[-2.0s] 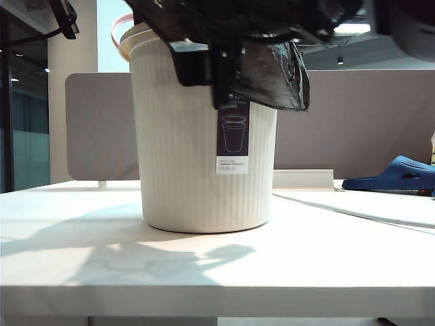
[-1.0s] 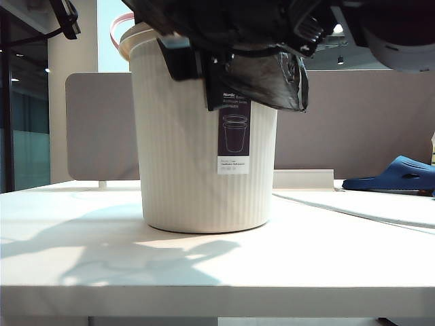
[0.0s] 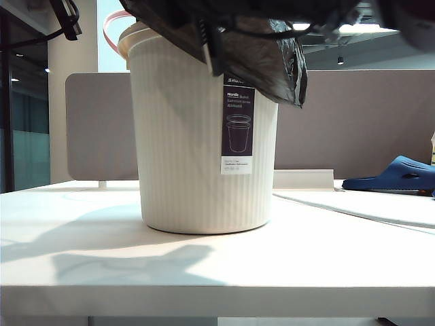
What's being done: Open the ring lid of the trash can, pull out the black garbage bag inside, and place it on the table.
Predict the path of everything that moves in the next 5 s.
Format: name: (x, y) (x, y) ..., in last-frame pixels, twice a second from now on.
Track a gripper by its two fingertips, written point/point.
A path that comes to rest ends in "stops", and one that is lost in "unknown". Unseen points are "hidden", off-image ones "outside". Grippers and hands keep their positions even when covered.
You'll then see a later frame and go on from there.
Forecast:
black garbage bag: (228, 48) (231, 44) (232, 43) (233, 43) stops
robot's right gripper: outside outside (163, 23)/(202, 24) outside outside outside outside outside outside outside outside

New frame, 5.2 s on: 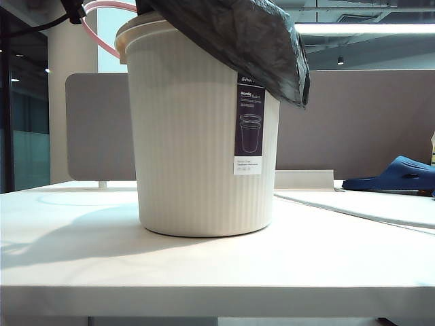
robot's right gripper: outside outside outside outside outside outside/(352, 20) outside/(301, 42) outside/(242, 46) (223, 10)/(233, 58) (189, 3)/(201, 62) outside/(199, 53)

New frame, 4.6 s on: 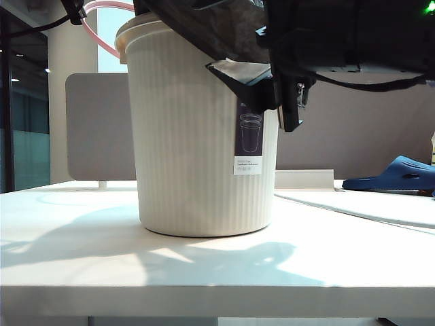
black garbage bag: (237, 41) (237, 39) (237, 36) (233, 28) (229, 17) (228, 8) (228, 3) hidden hidden hidden hidden
robot's right gripper: (190, 3)/(201, 62) outside/(197, 45) (189, 3)/(192, 20) outside outside outside outside outside outside outside outside

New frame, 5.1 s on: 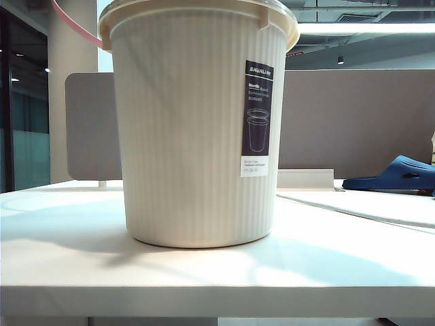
black garbage bag: hidden hidden hidden (285, 2) (295, 3) (328, 7) (361, 12) (376, 23) (368, 38) (369, 51) (387, 66)

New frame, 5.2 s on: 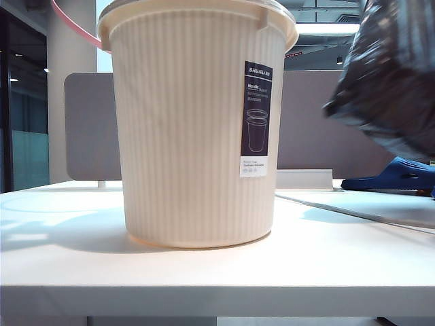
black garbage bag: (398, 73) (380, 97) (376, 115) (374, 125) (374, 130) (374, 133) (374, 133) (374, 130) (375, 125) stops
robot's right gripper: outside outside outside outside (341, 23)/(342, 23) (341, 40)/(342, 40) (334, 35)/(344, 41) (332, 13)/(346, 23) outside outside outside

